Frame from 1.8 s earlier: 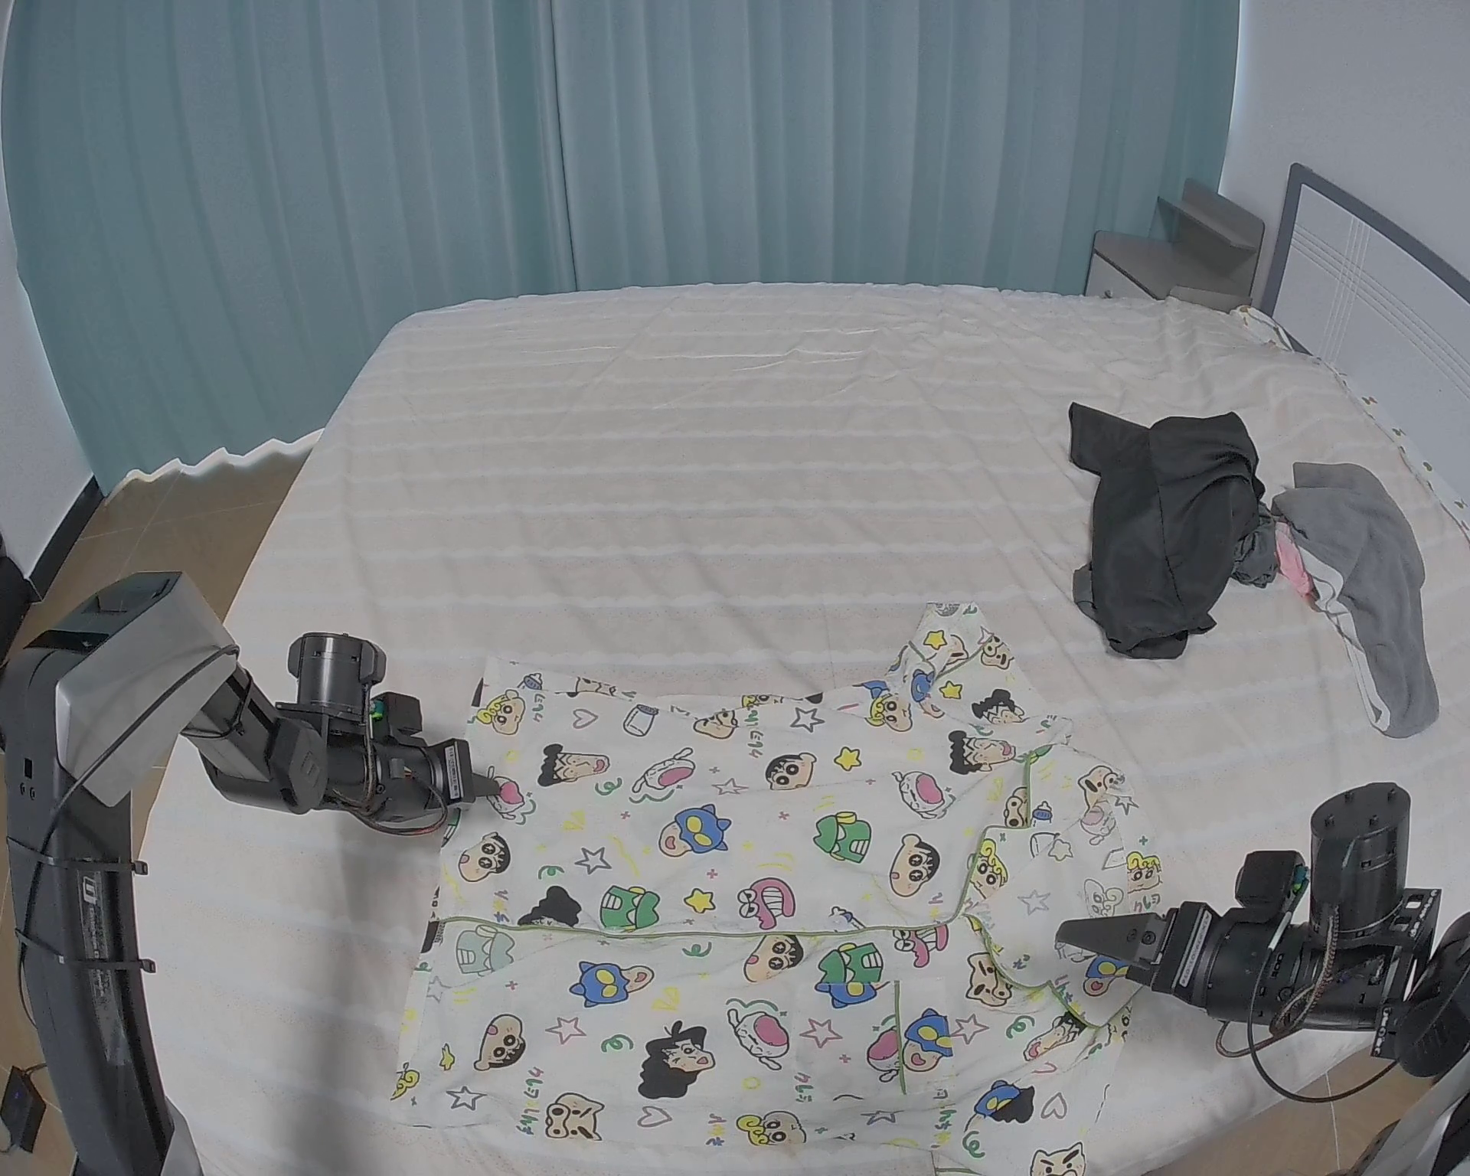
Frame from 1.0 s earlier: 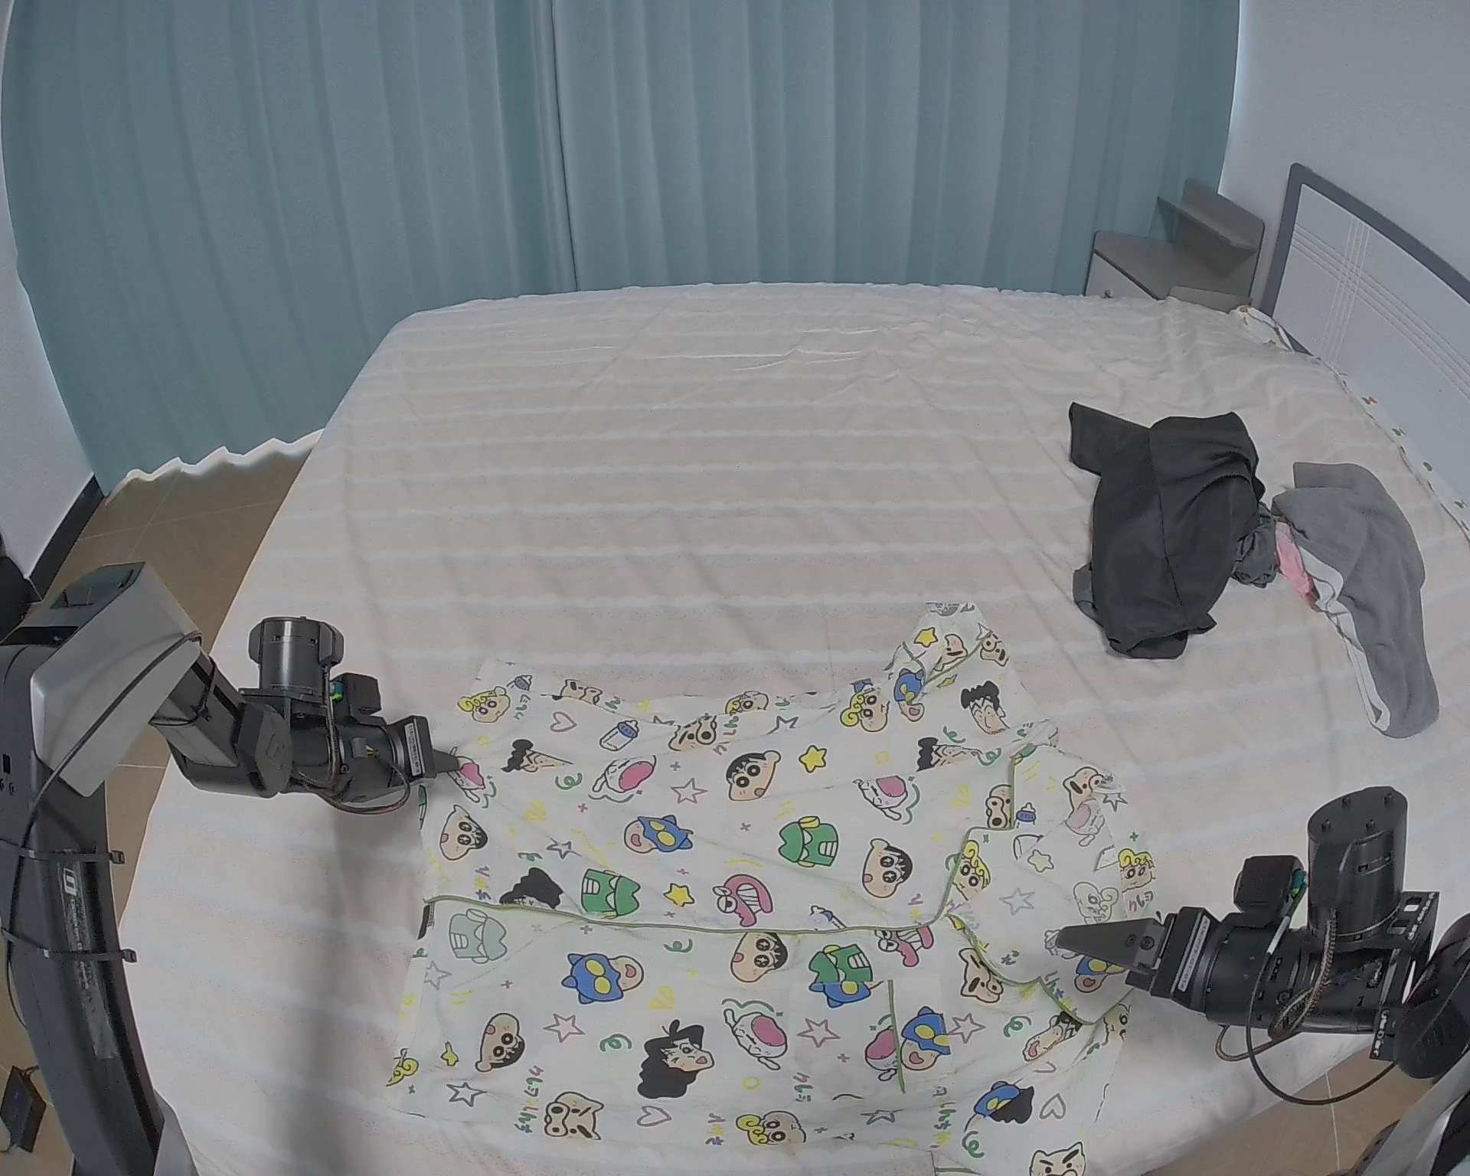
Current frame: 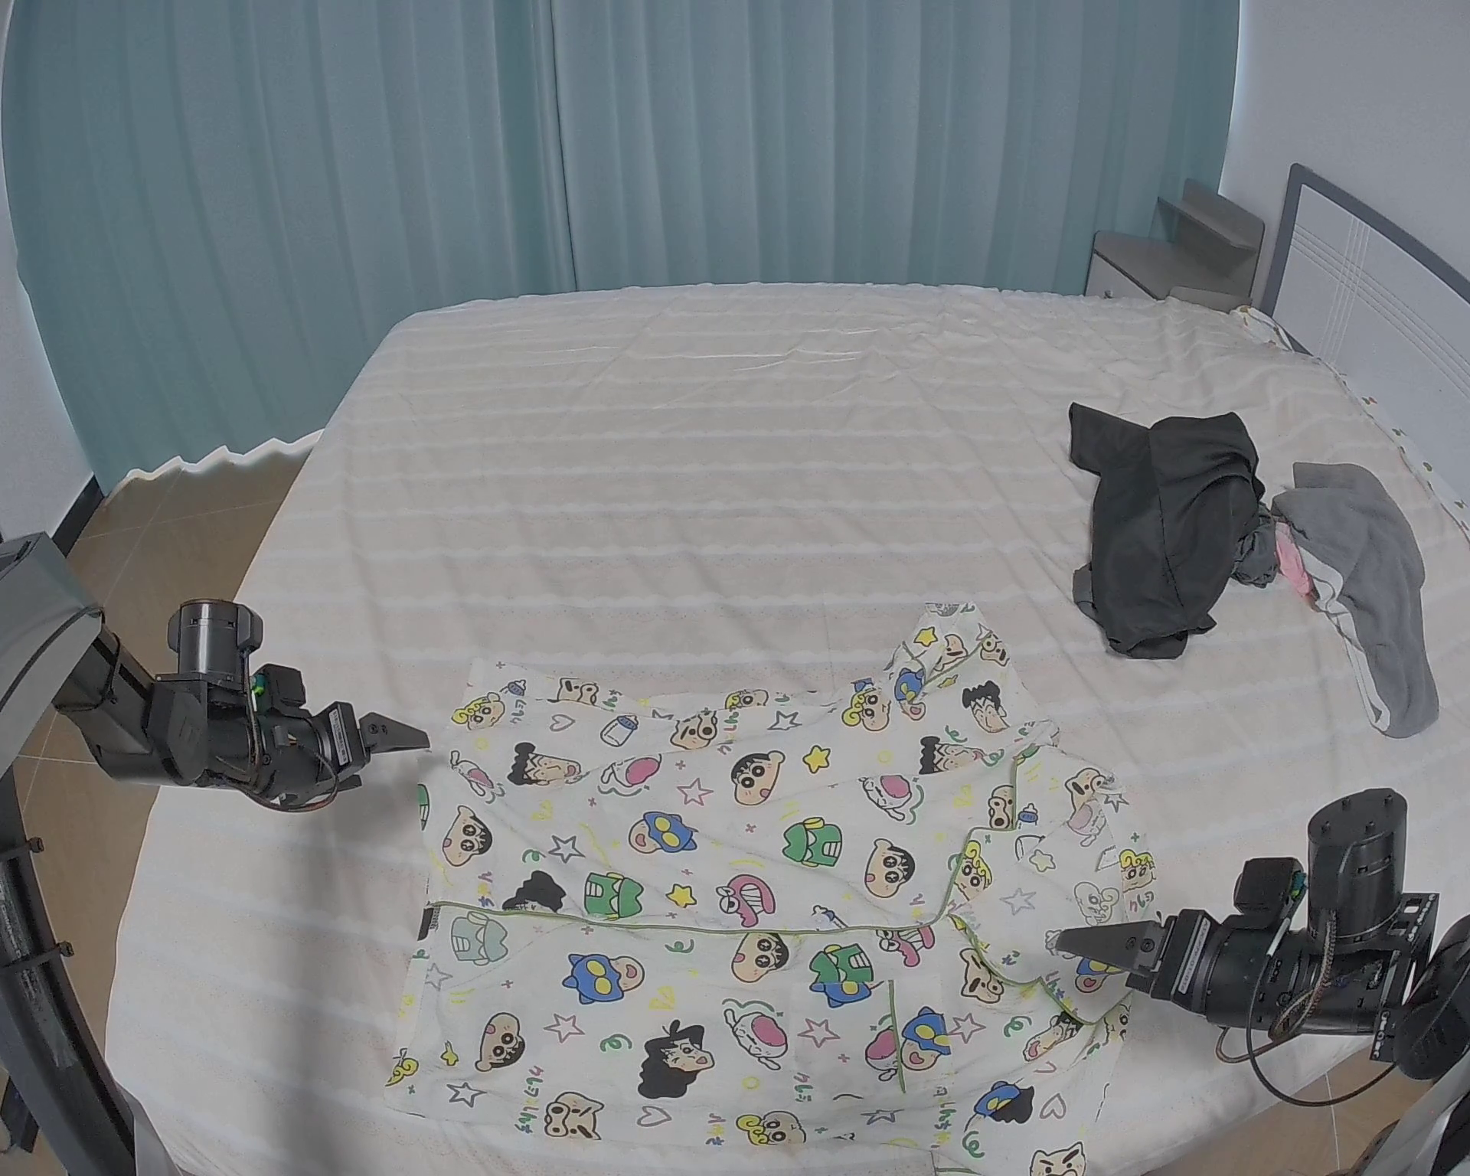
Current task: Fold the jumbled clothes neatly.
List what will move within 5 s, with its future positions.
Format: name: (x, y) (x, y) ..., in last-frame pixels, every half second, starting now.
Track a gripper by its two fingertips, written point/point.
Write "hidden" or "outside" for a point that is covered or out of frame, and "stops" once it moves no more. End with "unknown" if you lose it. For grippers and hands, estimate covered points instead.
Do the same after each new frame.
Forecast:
white cartoon-print pajama shirt: (781, 919) (781, 916) (785, 849) (784, 830) (783, 825) (783, 825) (774, 822) (769, 822) (769, 822) (771, 794) (774, 754)
left gripper: (430, 740)/(386, 774) (432, 769)/(367, 818) (439, 836)/(383, 869) (474, 870)/(427, 888) (495, 888)/(464, 895) (487, 896)/(480, 900) (450, 889)/(446, 894) (455, 876)/(431, 885) (454, 874)/(404, 895) (458, 884)/(394, 925) (481, 887)/(412, 950)
right gripper: (1057, 939)/(1109, 972) (1057, 944)/(1109, 976) (1058, 944)/(1111, 976) (1058, 947)/(1110, 979) (1056, 949)/(1109, 981) (1054, 951)/(1107, 983) (1054, 953)/(1107, 985) (1054, 955)/(1107, 987) (1054, 962)/(1107, 993) (1052, 970)/(1106, 1000) (1050, 974)/(1105, 1004)

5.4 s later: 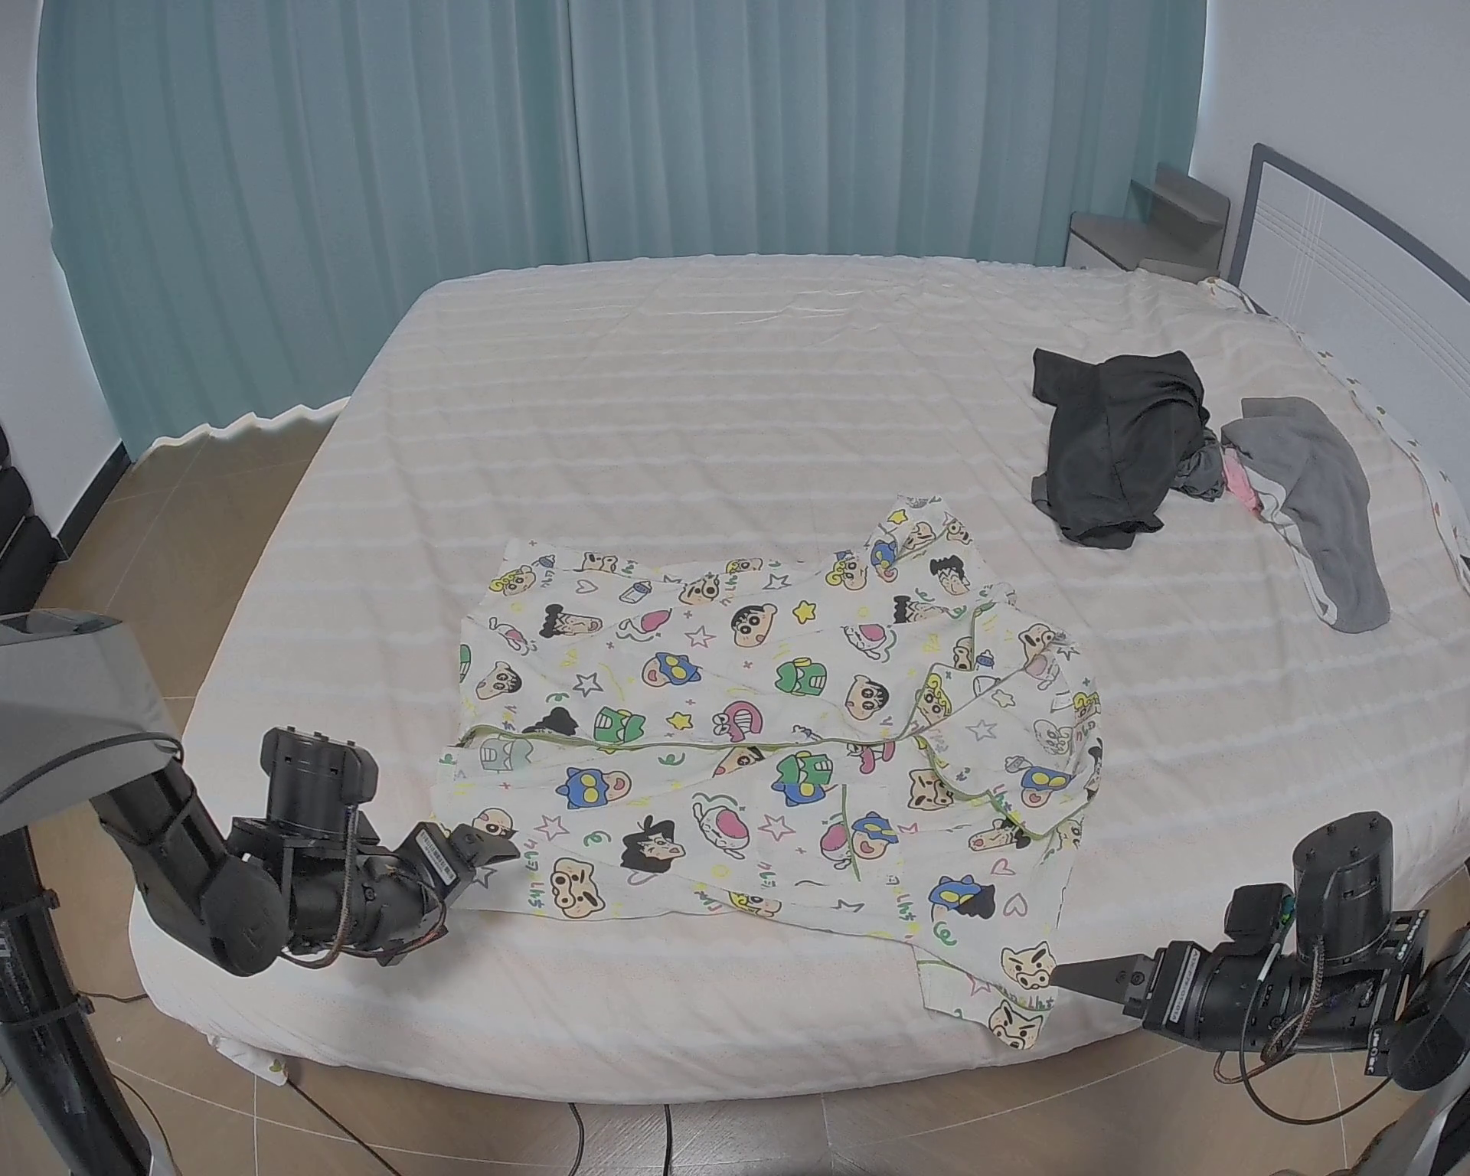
white cartoon-print pajama shirt: (774, 747) (774, 747) (774, 747) (774, 747) (774, 747) (774, 747) (773, 746) (772, 745) (772, 748) (768, 762) (764, 785)
left gripper: (521, 852)/(455, 926) (514, 829)/(462, 891) (505, 837)/(473, 872) (490, 840)/(479, 852) (487, 841)/(480, 848) (486, 842)/(479, 849) (483, 842)/(476, 849) (480, 843)/(473, 850) (478, 854)/(471, 861) (483, 894)/(476, 900) (479, 939)/(472, 946)
right gripper: (1050, 974)/(1105, 1004) (1045, 978)/(1102, 1008) (1026, 1011)/(1081, 1028) (987, 1016)/(1037, 1026) (951, 1009)/(1001, 1017) (933, 1003)/(984, 1010) (928, 994)/(978, 1003) (937, 984)/(979, 997) (996, 987)/(1007, 995) (1023, 1004)/(1028, 1011) (1034, 1025)/(1039, 1032)

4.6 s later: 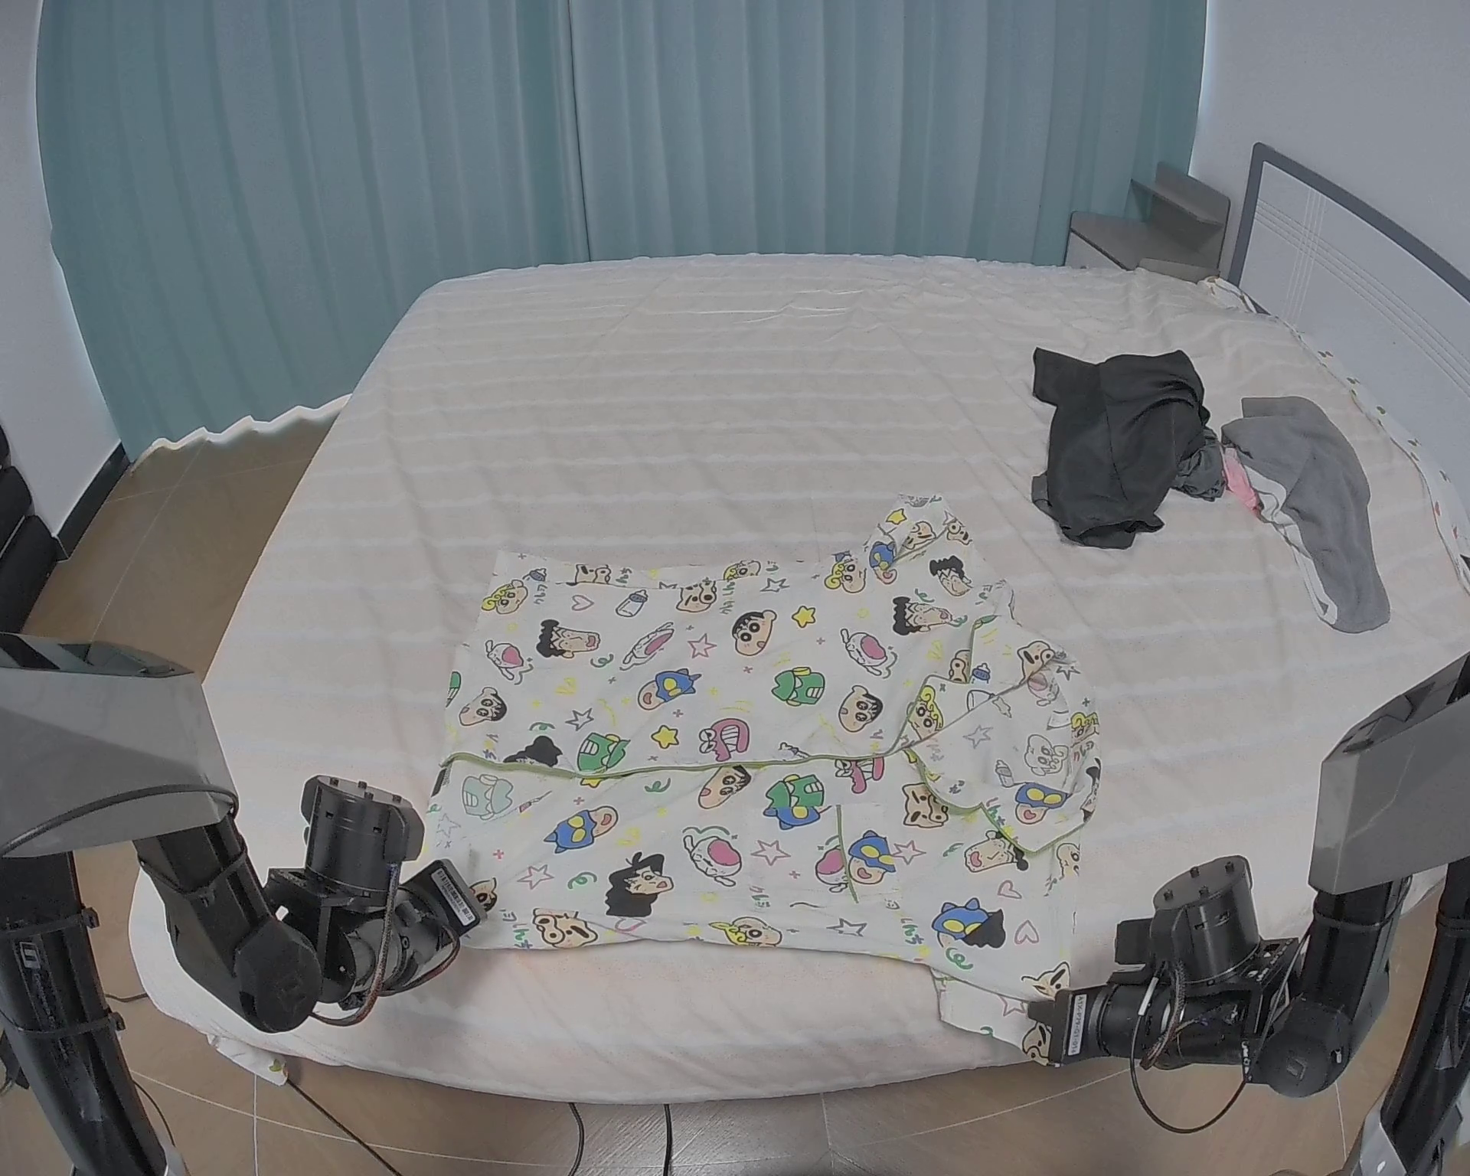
white cartoon-print pajama shirt: (767, 765) (763, 790) (760, 814) (761, 823) (765, 804) (770, 765) (772, 747) stops
left gripper: (485, 903)/(478, 910) (478, 949)/(471, 955) (474, 977)/(467, 984) (475, 973)/(469, 980) (481, 908)/(474, 915) (495, 807)/(488, 814) (516, 753)/(500, 778) (526, 723)/(490, 789) (511, 720)/(461, 800) (561, 724)/(506, 803) (549, 645)/(501, 732)
right gripper: (1027, 1008)/(1031, 1015) (1036, 1029)/(1040, 1036) (1042, 1054)/(1046, 1061) (1050, 1044)/(1054, 1051) (1056, 970)/(1060, 977) (1058, 855)/(1063, 862) (1046, 787)/(1062, 811) (1036, 754)/(1077, 815) (1088, 740)/(1140, 810) (1111, 746)/(1157, 823) (1121, 747)/(1161, 825)

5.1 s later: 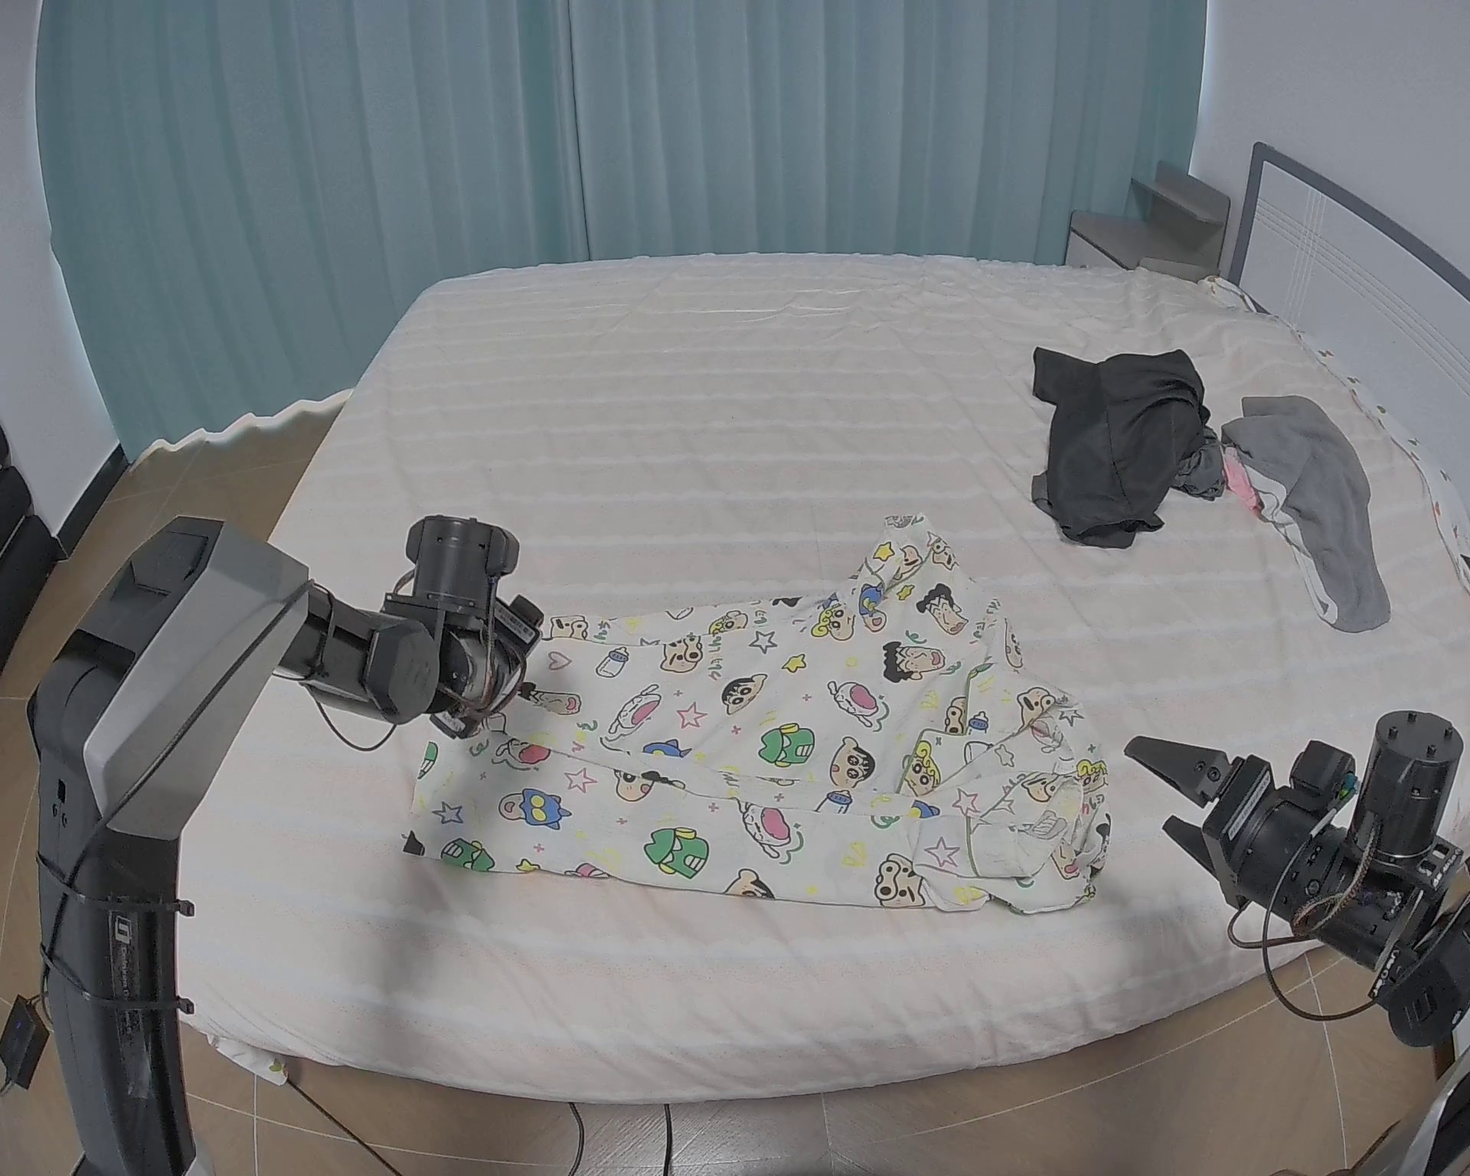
left gripper: (542, 625)/(496, 714) (498, 613)/(443, 696) (489, 717)/(441, 747) (510, 740)/(464, 766) (522, 762)/(485, 782) (501, 783)/(496, 788) (482, 790)/(478, 795) (458, 816)/(453, 821) (460, 824)/(439, 833) (444, 762)/(388, 808) (396, 736)/(341, 836)
right gripper: (1123, 747)/(1162, 825) (1116, 772)/(1158, 845) (1109, 786)/(1153, 857) (1101, 797)/(1145, 866) (1093, 808)/(1139, 874) (1091, 815)/(1137, 882) (1086, 820)/(1135, 887) (1082, 827)/(1131, 892) (1080, 829)/(1130, 894) (1064, 804)/(1118, 871) (1010, 808)/(1064, 872)

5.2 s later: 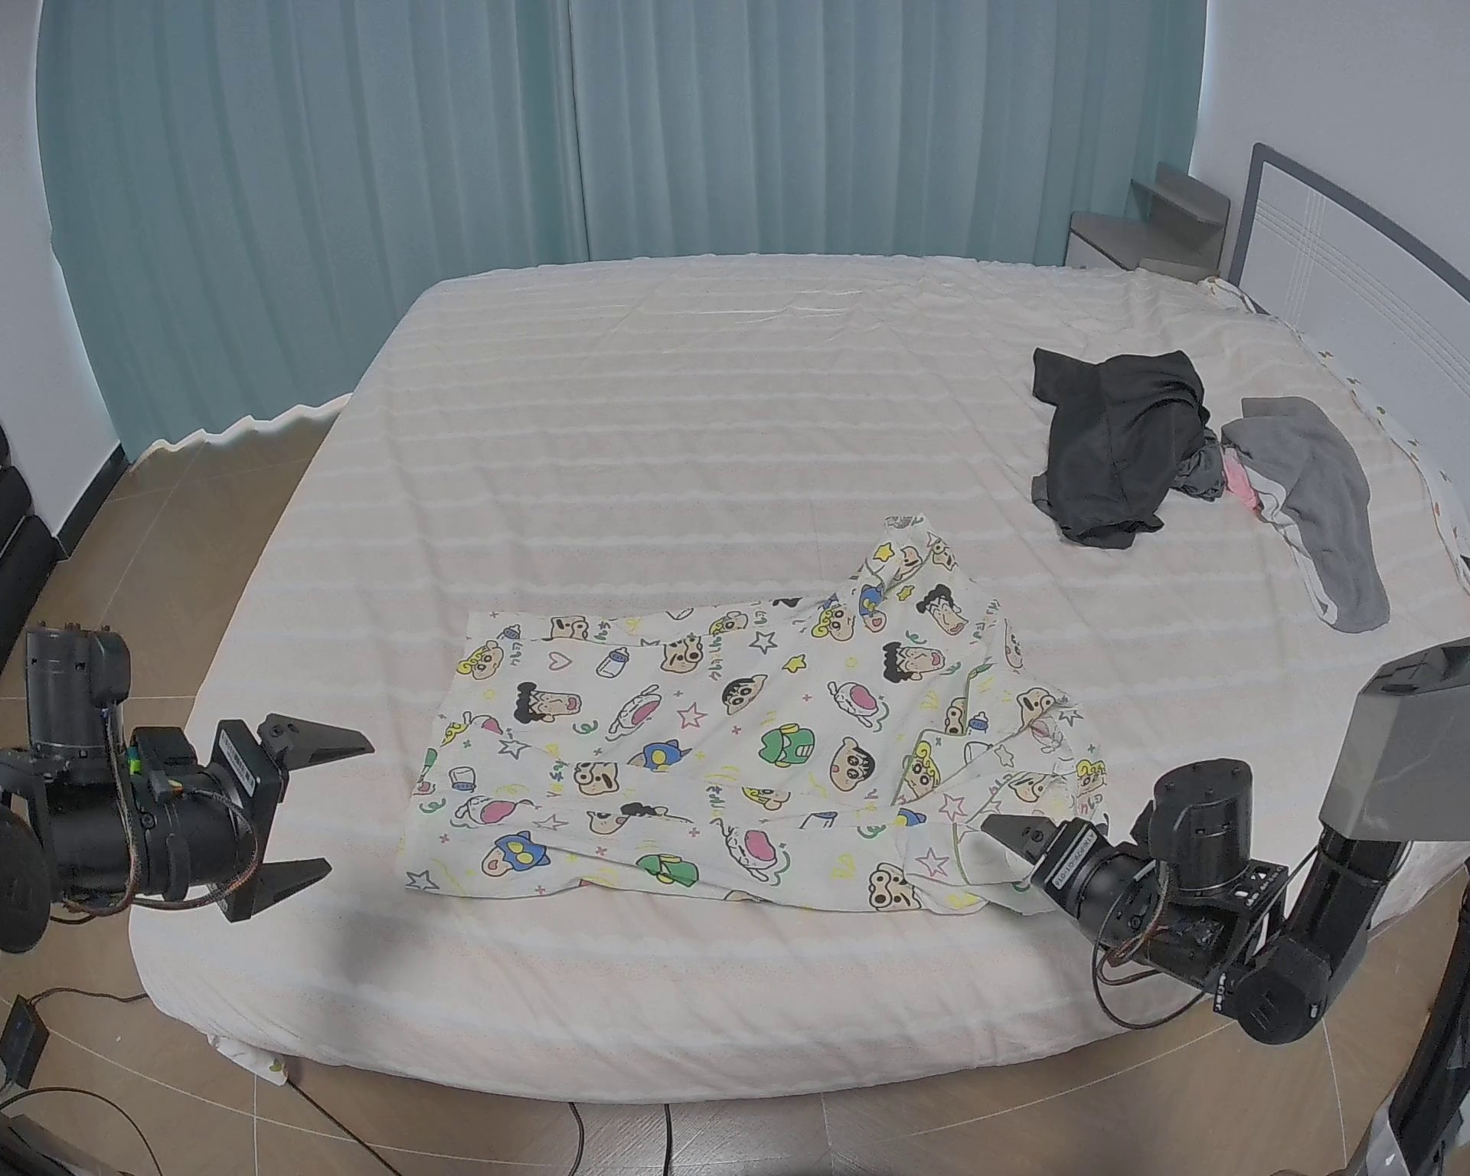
left gripper: (374, 747)/(331, 866) (377, 790)/(340, 905) (379, 795)/(342, 907) (377, 791)/(342, 904) (378, 793)/(344, 904) (380, 799)/(345, 909) (383, 804)/(346, 913) (384, 810)/(348, 918) stops
right gripper: (981, 822)/(1034, 882) (985, 774)/(1034, 861) (983, 751)/(1031, 852) (986, 786)/(1025, 851) (993, 794)/(1021, 837) (990, 731)/(1005, 752) (977, 709)/(985, 717) (976, 776)/(983, 783) (974, 842)/(985, 853) (962, 848)/(994, 880) (989, 840)/(1031, 888)

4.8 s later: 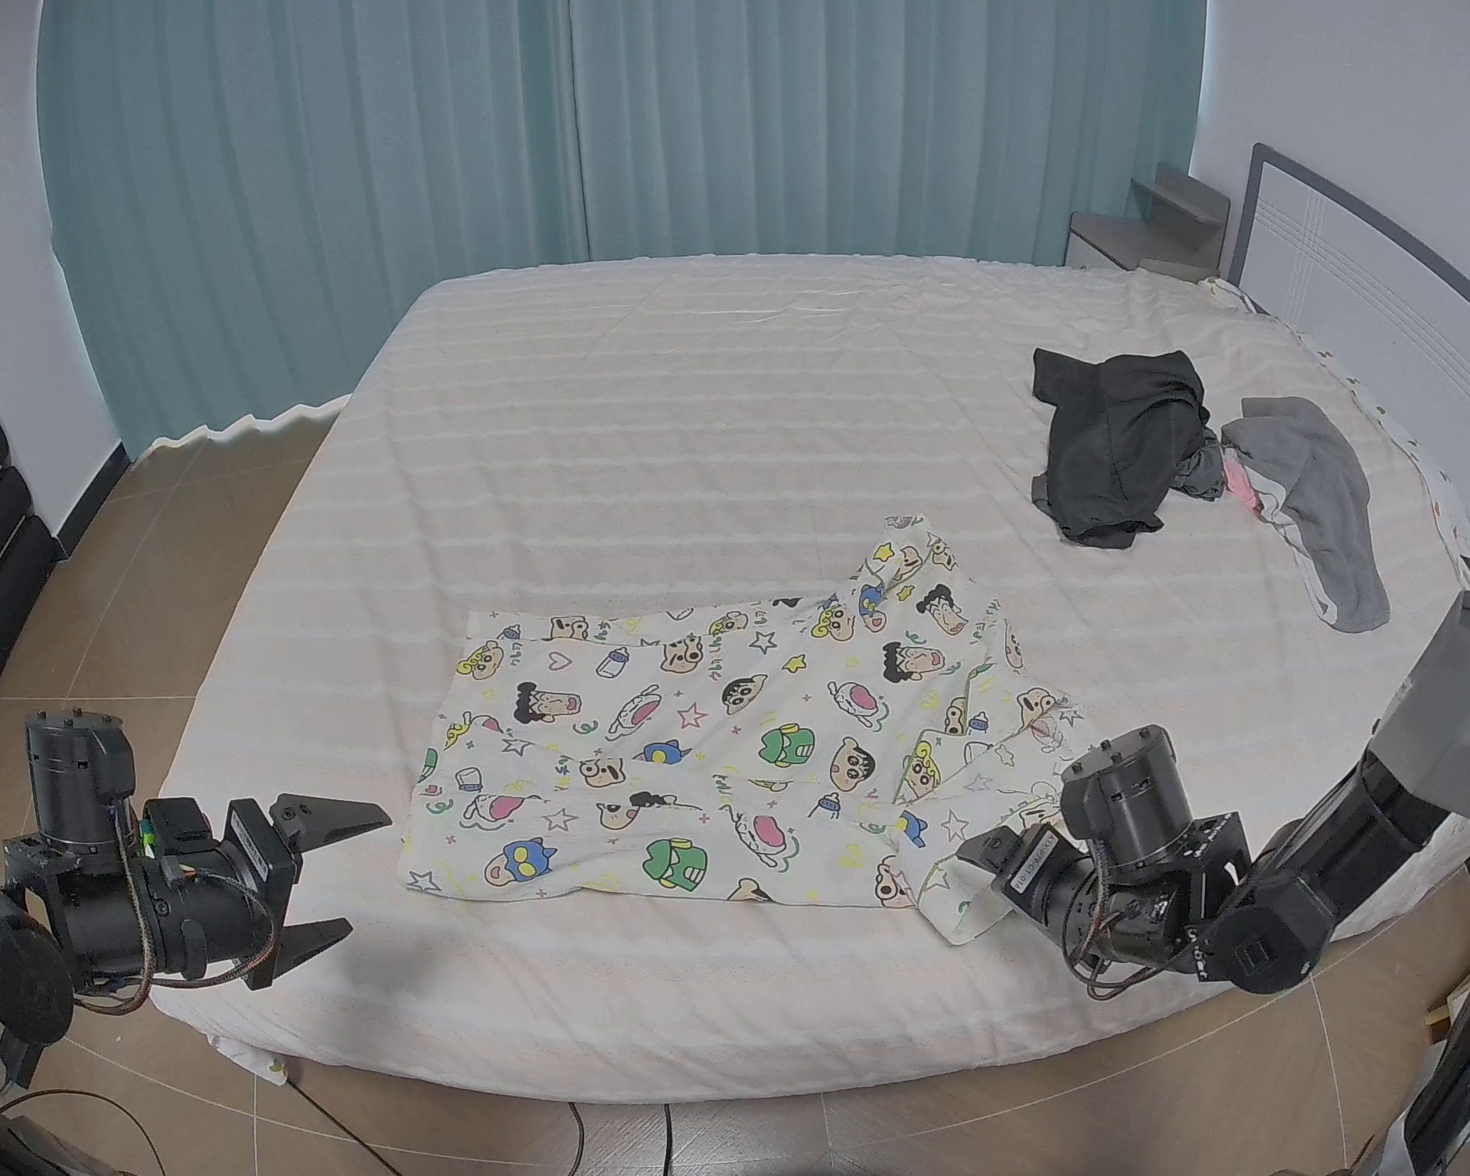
right gripper: (955, 852)/(999, 896) (1019, 814)/(1069, 875) (1033, 771)/(1097, 849) (1028, 774)/(1076, 831) (1039, 821)/(1057, 839) (1046, 852)/(1055, 859) (1040, 878)/(1050, 886) (1030, 872)/(1059, 901) (972, 813)/(1033, 876) (803, 805)/(866, 860) (756, 819)/(813, 865)

